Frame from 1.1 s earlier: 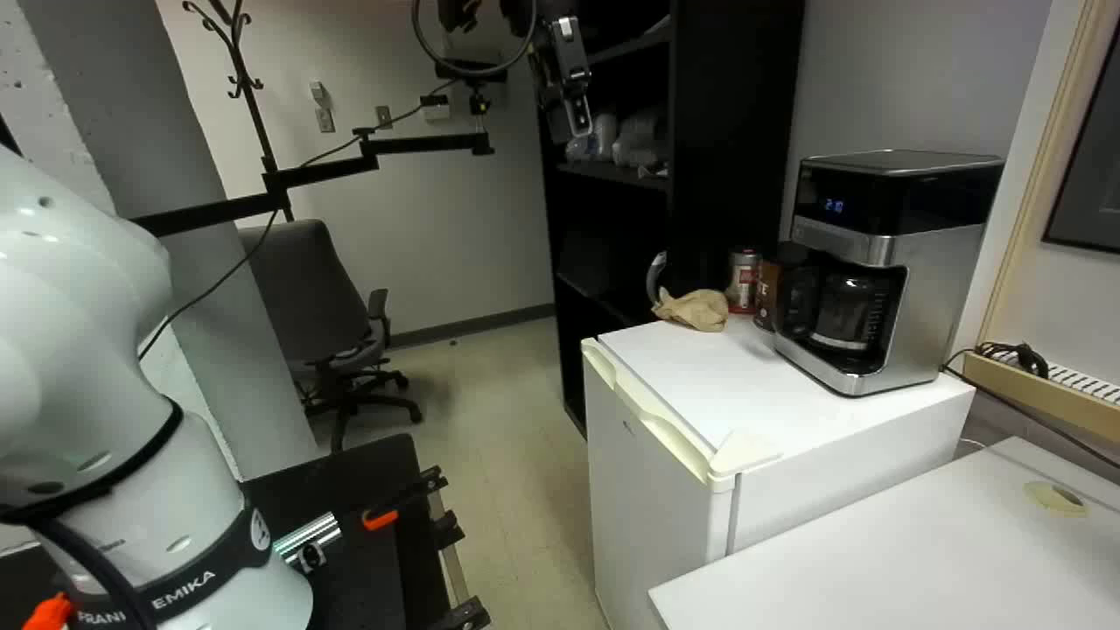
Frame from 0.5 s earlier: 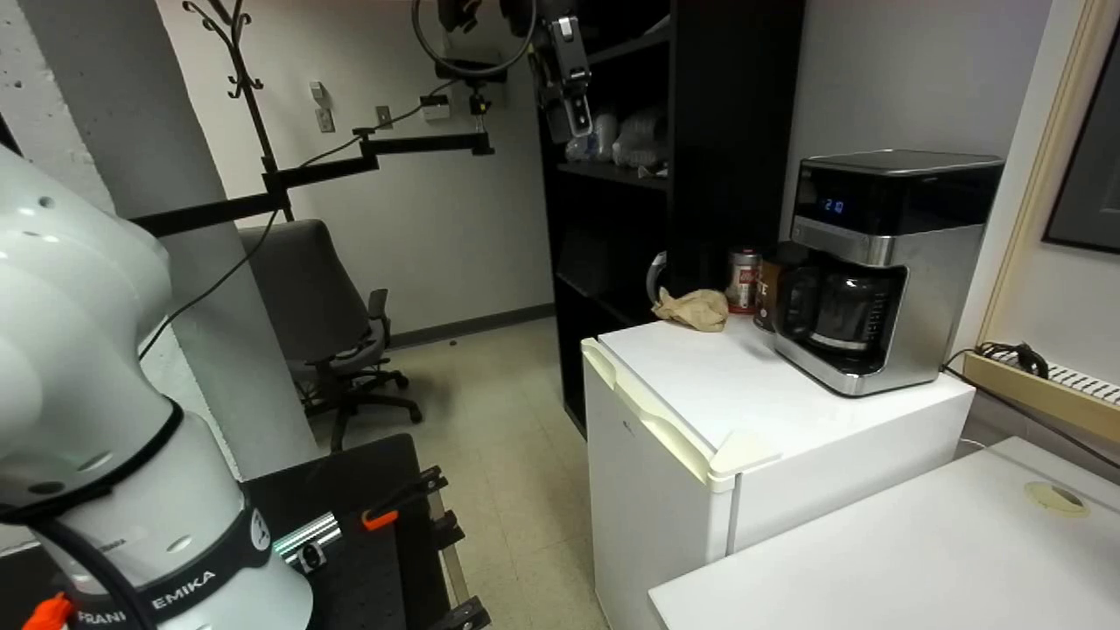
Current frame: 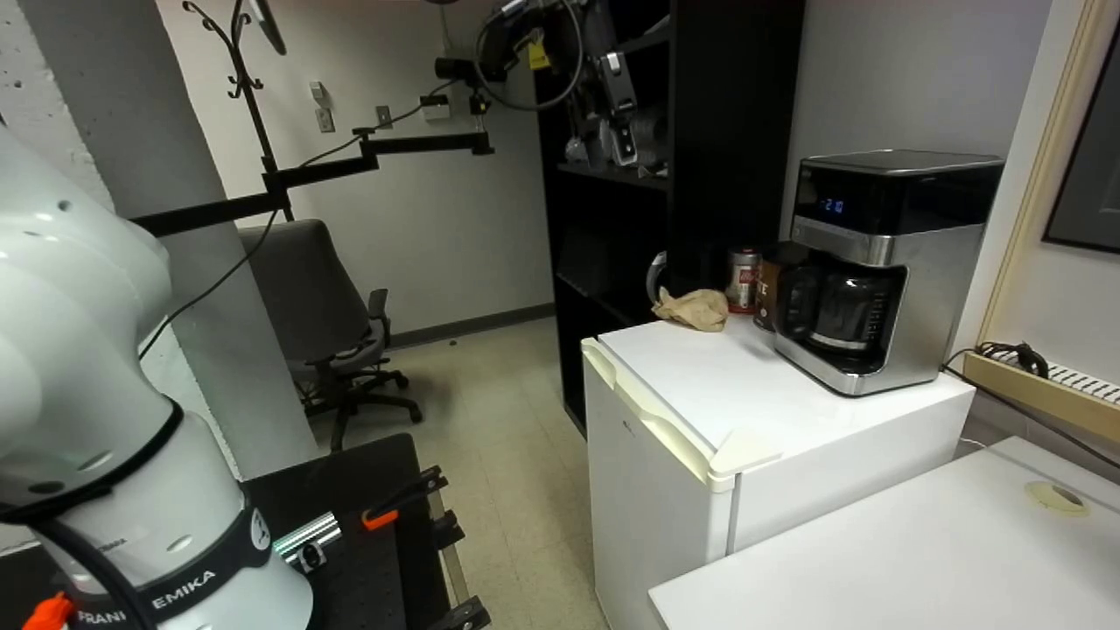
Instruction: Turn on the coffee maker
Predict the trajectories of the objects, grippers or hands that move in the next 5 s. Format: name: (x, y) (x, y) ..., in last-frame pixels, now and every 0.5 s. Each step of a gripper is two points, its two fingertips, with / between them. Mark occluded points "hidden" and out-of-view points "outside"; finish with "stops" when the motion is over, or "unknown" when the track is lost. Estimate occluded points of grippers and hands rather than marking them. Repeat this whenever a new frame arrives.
gripper: (626, 165)/(600, 171) (678, 213)/(657, 218) (727, 231)/(726, 231) (764, 227)/(763, 228) (768, 229)/(767, 229) (774, 234)/(773, 235) (780, 232)/(779, 232) (787, 235)/(786, 236) stops

